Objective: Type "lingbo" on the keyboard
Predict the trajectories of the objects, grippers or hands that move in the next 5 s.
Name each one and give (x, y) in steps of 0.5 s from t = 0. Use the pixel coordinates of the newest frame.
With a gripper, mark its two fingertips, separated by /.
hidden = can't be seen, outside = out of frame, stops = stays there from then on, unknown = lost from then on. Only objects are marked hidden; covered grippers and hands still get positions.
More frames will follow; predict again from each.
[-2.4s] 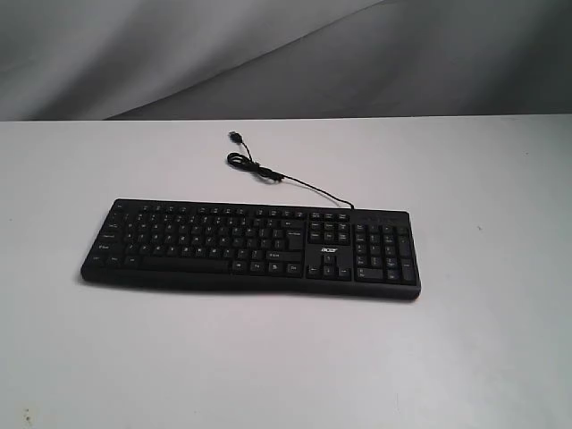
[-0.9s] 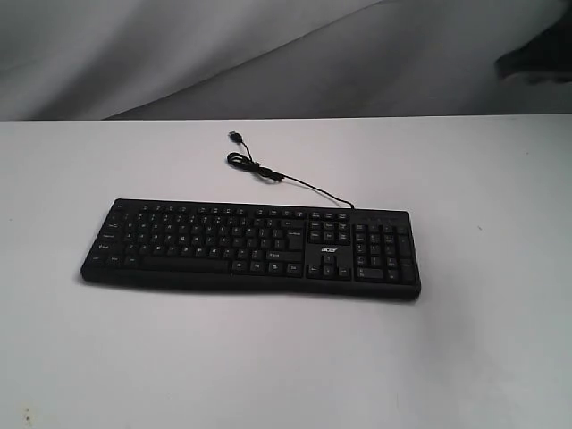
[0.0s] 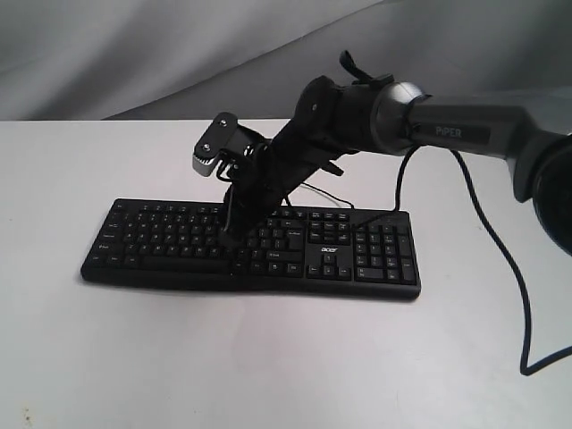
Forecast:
robot's right gripper: (223, 217)/(223, 217) (227, 234)/(227, 234) (227, 234)/(227, 234) (229, 236)/(229, 236) (229, 235)/(229, 235) (214, 214)/(214, 214) (214, 219)/(214, 219) (217, 223)/(217, 223) (187, 230)/(187, 230) (191, 244)/(191, 244) (193, 248)/(193, 248)

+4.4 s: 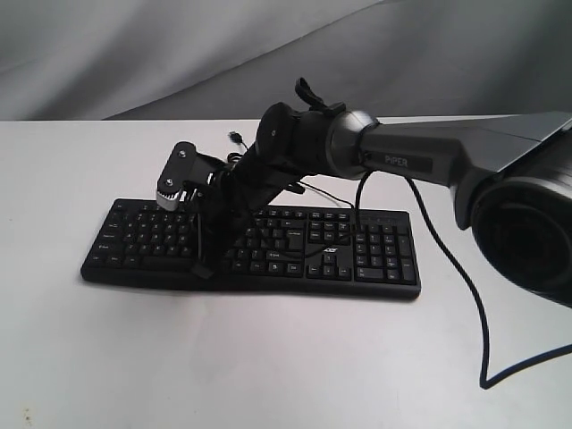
robot's right gripper: (191, 243)/(191, 243) (192, 247)/(192, 247) (182, 218)/(182, 218) (176, 226)/(176, 226) (175, 232)/(175, 232) (175, 232)/(175, 232) (175, 233)/(175, 233) (174, 238)/(174, 238) (179, 246)/(179, 246) (220, 220)/(220, 220) (229, 217)/(229, 217)

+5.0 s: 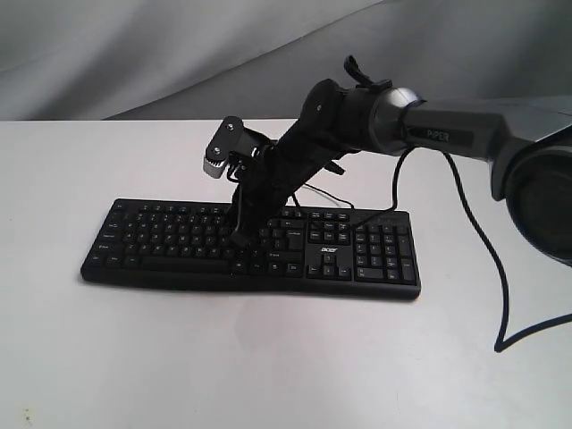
robot's right gripper: (229, 217)/(229, 217) (229, 221)/(229, 221) (230, 226)/(230, 226) (229, 228)/(229, 228) (220, 180)/(220, 180) outside outside outside outside outside outside

